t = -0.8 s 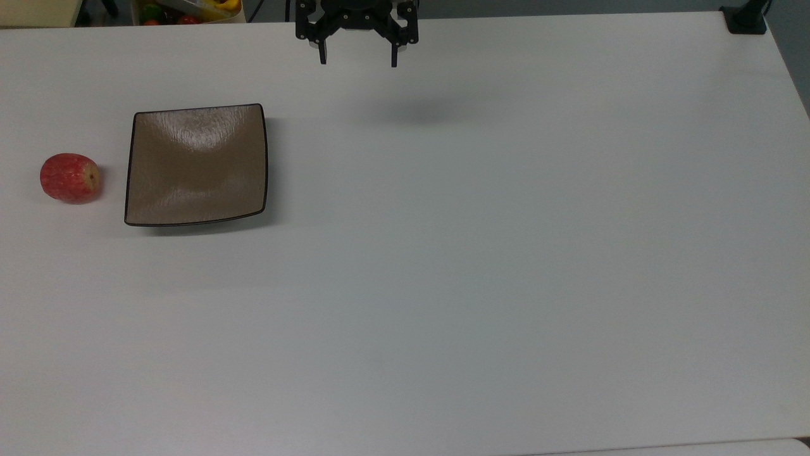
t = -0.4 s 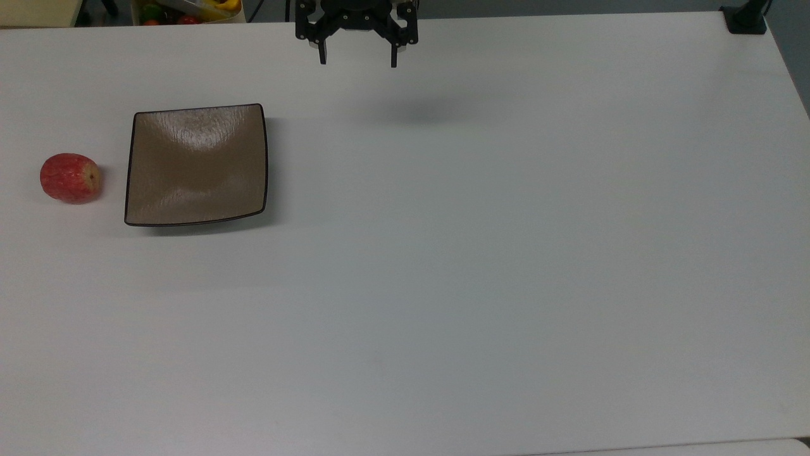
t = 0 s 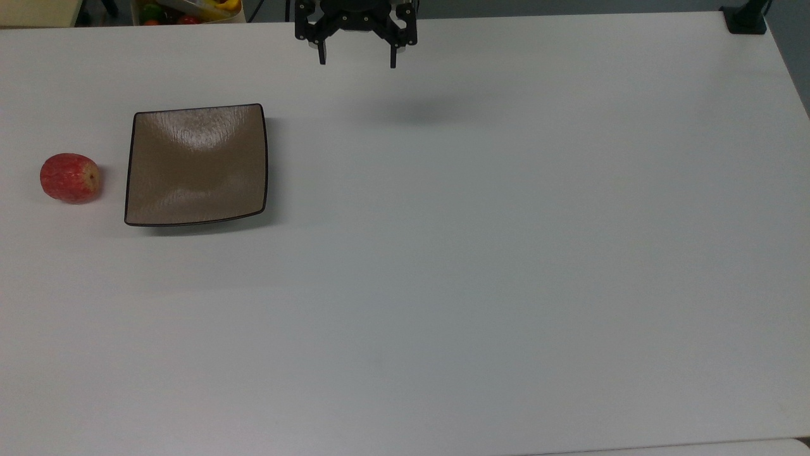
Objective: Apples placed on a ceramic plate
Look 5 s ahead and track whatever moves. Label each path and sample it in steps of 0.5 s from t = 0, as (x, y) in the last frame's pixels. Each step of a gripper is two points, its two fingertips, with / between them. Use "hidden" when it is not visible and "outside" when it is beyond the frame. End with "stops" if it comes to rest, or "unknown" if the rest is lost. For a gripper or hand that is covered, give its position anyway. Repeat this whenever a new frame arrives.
red apple: (71, 177) (71, 177) (71, 177) (71, 177) (71, 177) (70, 178) (69, 179) (56, 178) (64, 170) (118, 158) (189, 155)
gripper: (326, 59)/(390, 62) (269, 57)/(332, 67) (162, 55)/(215, 80) (84, 72)/(108, 109) (50, 114)/(50, 151) (63, 150)/(59, 187) (73, 158)/(70, 194) (66, 164)/(64, 194) (54, 160)/(51, 188) (117, 136)/(122, 166) (157, 131)/(170, 169)

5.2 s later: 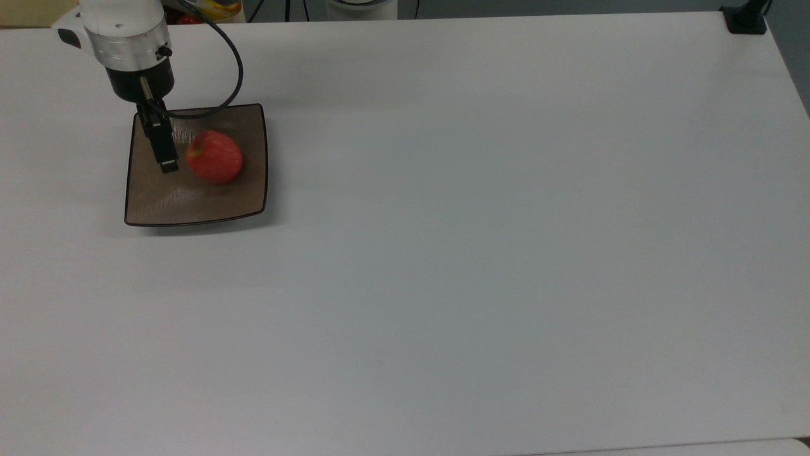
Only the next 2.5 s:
red apple: (214, 157) (182, 165) (182, 158) (184, 153) (190, 169) (187, 165)
gripper: (157, 129)/(170, 170) (162, 113)/(188, 152) (201, 81)/(250, 108) (246, 63)/(310, 67) (274, 65)/(338, 65) (282, 66)/(346, 66)

